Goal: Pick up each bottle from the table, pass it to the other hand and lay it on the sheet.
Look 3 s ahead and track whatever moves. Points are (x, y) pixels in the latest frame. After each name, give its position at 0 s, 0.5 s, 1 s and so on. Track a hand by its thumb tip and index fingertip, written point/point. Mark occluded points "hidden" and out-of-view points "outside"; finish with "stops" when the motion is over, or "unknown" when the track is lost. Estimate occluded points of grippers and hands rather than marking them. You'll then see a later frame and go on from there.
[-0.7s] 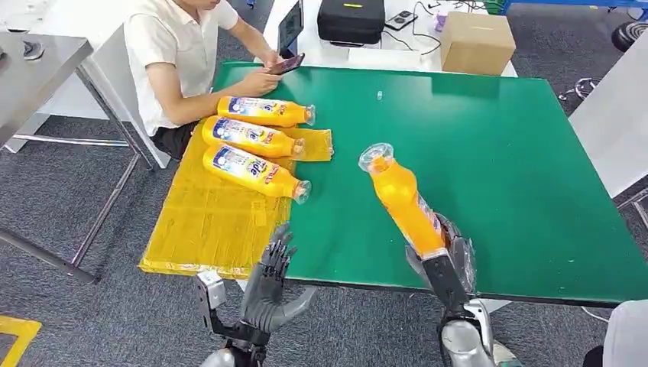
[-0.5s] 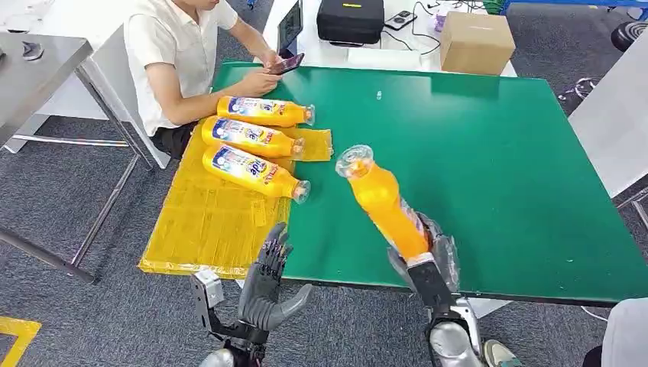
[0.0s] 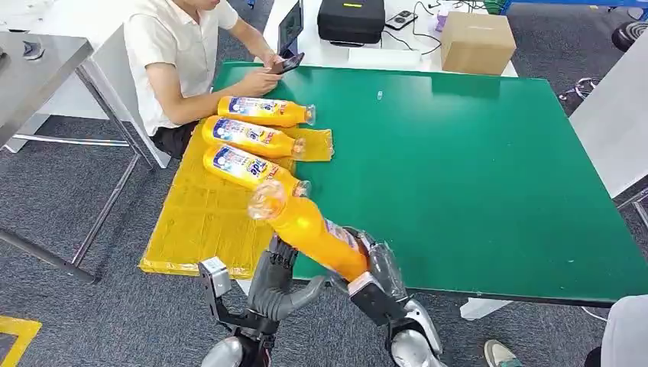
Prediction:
orange detergent bottle: (312, 234) (294, 243) (287, 242) (281, 227) (267, 205) (273, 216) (266, 224)
left robot hand: (326, 279)/(288, 227) (320, 269)/(283, 231) (310, 261)/(272, 230) (291, 250)/(267, 206) (283, 229)/(277, 181) (283, 238)/(287, 196) (278, 241)/(281, 205)
right robot hand: (332, 279)/(344, 228) (314, 292)/(324, 235) (304, 296)/(321, 229) (336, 282)/(372, 217) (440, 251)/(483, 197) (467, 253)/(497, 196) (463, 253)/(482, 198)
bystander's hand: outside outside outside outside (625, 133)/(618, 157) (614, 127)/(597, 145) (611, 132)/(596, 151)

